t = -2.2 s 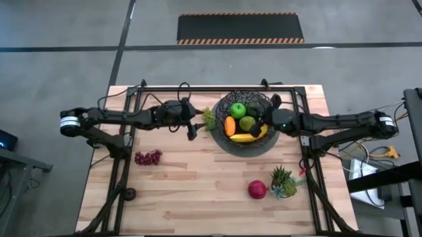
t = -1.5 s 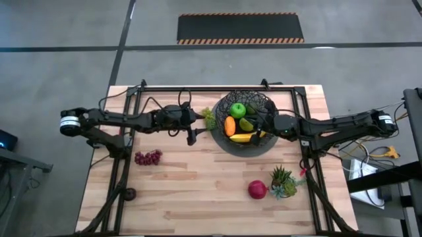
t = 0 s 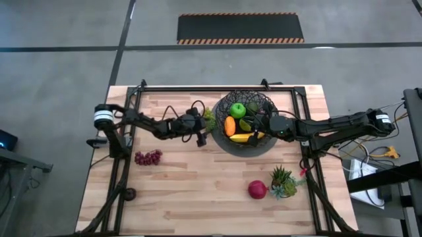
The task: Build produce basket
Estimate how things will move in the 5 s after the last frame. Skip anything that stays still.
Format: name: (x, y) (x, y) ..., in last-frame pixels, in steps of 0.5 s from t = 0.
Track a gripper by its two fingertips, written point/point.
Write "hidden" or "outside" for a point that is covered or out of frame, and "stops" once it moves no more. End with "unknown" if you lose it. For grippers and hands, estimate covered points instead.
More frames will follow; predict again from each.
green grape bunch: (208, 119) (208, 119) (208, 119) (208, 118) (208, 118) (206, 116) (204, 113) (207, 110) (215, 108) (228, 110) (229, 109)
robot's left gripper: (210, 120)/(213, 130) (210, 117)/(213, 126) (210, 118)/(213, 127) (211, 120)/(212, 124) (211, 122)/(211, 122) (208, 118)/(208, 118) (202, 108)/(202, 108) (205, 106)/(205, 107) (213, 101)/(213, 102) (229, 103)/(230, 104) (232, 105)/(232, 105)
robot's right gripper: (242, 118)/(242, 118) (242, 118)/(242, 118) (242, 118)/(242, 118) (242, 119)/(242, 119) (242, 119)/(242, 119) (242, 119)/(242, 119) (242, 119)/(242, 119) (242, 119)/(242, 119) (244, 119)/(244, 119) (248, 121)/(248, 120) (250, 120)/(250, 120)

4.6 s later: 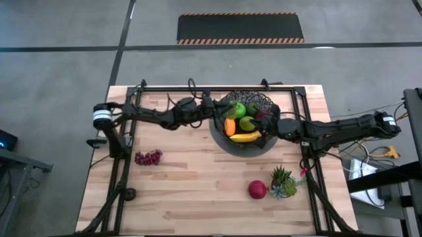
robot's left gripper: (232, 104)/(232, 105) (232, 105)/(232, 106) (231, 105)/(231, 105) (230, 104)/(230, 105) (230, 104)/(230, 105) (229, 104)/(231, 106) (228, 102)/(232, 108) (225, 97)/(229, 104) (223, 112)/(225, 120) (216, 120)/(216, 129) (216, 119)/(216, 128)
robot's right gripper: (249, 121)/(249, 121) (250, 120)/(250, 120) (250, 120)/(250, 120) (250, 121)/(250, 120) (250, 121)/(250, 120) (250, 121)/(250, 121) (250, 121)/(250, 121) (250, 121)/(250, 121) (248, 121)/(248, 121) (243, 136)/(243, 136) (246, 170)/(246, 170)

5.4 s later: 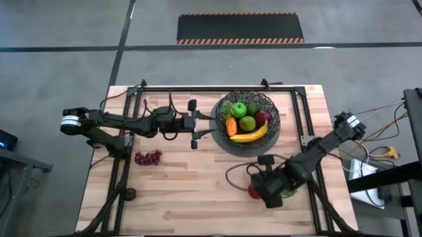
red pomegranate: (257, 190) (257, 190) (257, 190) (257, 190) (257, 190) hidden hidden (262, 103) (261, 99) stops
robot's left gripper: (216, 119)/(217, 128) (216, 119)/(216, 128) (216, 119)/(216, 128) (216, 119)/(216, 128) (216, 119)/(216, 128) (215, 118)/(216, 127) (209, 119)/(209, 128) (207, 118)/(208, 127) (205, 113)/(207, 121) stops
robot's right gripper: (259, 184)/(259, 184) (260, 192)/(258, 182) (258, 198)/(256, 179) (259, 202)/(256, 184) (256, 202)/(254, 186) (252, 190)/(251, 177) (246, 162)/(248, 148) (256, 126)/(257, 112) (260, 104)/(252, 95) (261, 106)/(254, 97) (260, 108)/(253, 96)

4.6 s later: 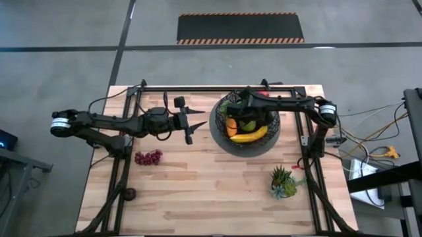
red pomegranate: (260, 99) (260, 101) hidden (260, 103) (260, 103) (260, 104) (260, 104) (260, 104) (251, 111) stops
robot's right gripper: (261, 107)/(254, 98) (260, 107)/(253, 96) (257, 103)/(257, 90) (269, 86)/(269, 85) (265, 95)/(265, 95) (259, 98)/(259, 98) (267, 88)/(267, 88) (265, 94)/(265, 94) (259, 101)/(259, 101) (252, 105)/(252, 105) (254, 105)/(254, 105)

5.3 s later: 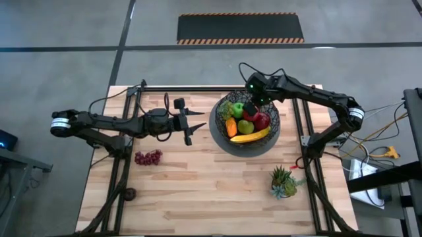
purple grape bunch: (148, 158) (148, 158) (148, 158) (148, 158) (148, 158) (148, 158) (148, 158) (153, 156) (172, 142) (195, 129) (212, 126)
robot's left gripper: (204, 114)/(206, 122) (204, 119)/(206, 127) (195, 134)/(196, 141) (156, 145)/(157, 152) (154, 145)/(155, 152) (154, 148)/(155, 154) (156, 150)/(157, 152) (163, 147)/(163, 147) (175, 135)/(175, 135) (187, 115)/(187, 115) (207, 104)/(207, 104)
robot's right gripper: (253, 101)/(253, 101) (249, 104)/(249, 104) (251, 115)/(251, 115) (253, 117)/(253, 117) (253, 117)/(253, 117) (253, 117)/(253, 117) (253, 117)/(253, 117) (251, 122)/(251, 122) (251, 122)/(251, 122) (251, 122)/(251, 122) (256, 121)/(256, 121)

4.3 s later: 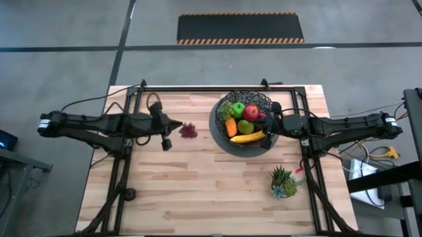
purple grape bunch: (188, 130) (205, 127) (222, 124) (238, 122) (250, 128) (251, 130) (246, 128) (246, 130) (243, 131) stops
robot's left gripper: (182, 123)/(182, 123) (197, 109)/(197, 109) (222, 100)/(222, 100) (240, 106)/(240, 106) (253, 120)/(253, 120) (252, 118)/(252, 118) (250, 117)/(250, 117) (244, 115)/(244, 115) (234, 113)/(234, 113) (231, 112)/(231, 112) (230, 110)/(231, 112)
robot's right gripper: (251, 122)/(251, 122) (253, 121)/(253, 121) (261, 120)/(261, 120) (271, 118)/(271, 118) stops

